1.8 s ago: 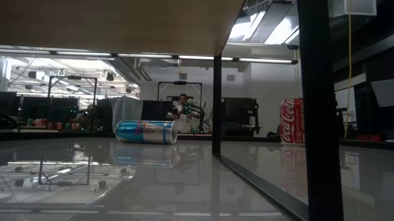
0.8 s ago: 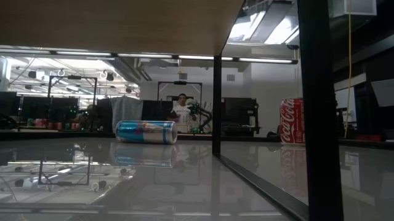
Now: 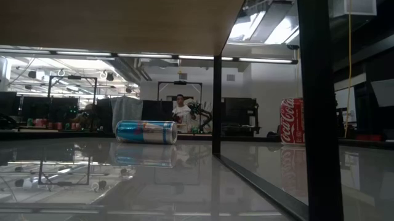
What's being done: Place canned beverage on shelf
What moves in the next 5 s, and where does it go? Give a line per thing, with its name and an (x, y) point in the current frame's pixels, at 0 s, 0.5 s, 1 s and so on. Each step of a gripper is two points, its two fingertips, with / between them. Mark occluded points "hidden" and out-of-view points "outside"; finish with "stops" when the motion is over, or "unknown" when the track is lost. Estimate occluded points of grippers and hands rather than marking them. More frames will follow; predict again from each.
left gripper: outside outside outside outside (114, 68)/(128, 59) (112, 80)/(127, 74) (113, 89)/(127, 86) (105, 105)/(119, 105) (100, 124)/(112, 126) (103, 128)/(117, 128) (108, 130)/(125, 128)
right gripper: outside outside outside outside (207, 69)/(210, 83) (203, 76)/(206, 89) (199, 83)/(200, 94) (197, 83)/(199, 95) (190, 85)/(194, 95) (185, 106)/(191, 113) (184, 107)/(189, 117)

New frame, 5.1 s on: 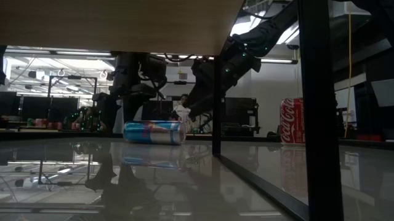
blue and silver Red Bull can: (155, 133) (158, 133) (159, 133) (160, 133) (159, 131) (156, 128) (137, 97) hidden hidden hidden hidden
left gripper: (110, 131)/(127, 128) (110, 131)/(129, 128) (111, 131)/(130, 128) (112, 131)/(130, 128) (109, 125)/(127, 121) (105, 114)/(121, 110) (103, 80)/(116, 71) outside outside outside outside
right gripper: (183, 106)/(189, 117) (171, 93)/(177, 106) (170, 109)/(182, 115) (170, 126)/(187, 125) (169, 134)/(189, 130) (167, 136)/(187, 132) (145, 101)/(165, 107) outside outside outside outside

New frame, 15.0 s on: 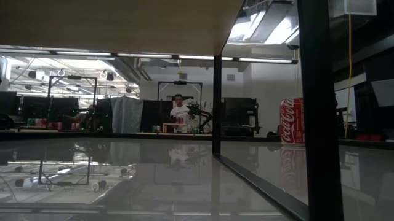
right gripper: outside outside outside outside outside outside (250, 7)/(256, 17) (266, 53)/(275, 60) (276, 89)/(287, 92) (279, 103)/(293, 104) (281, 110)/(298, 109)

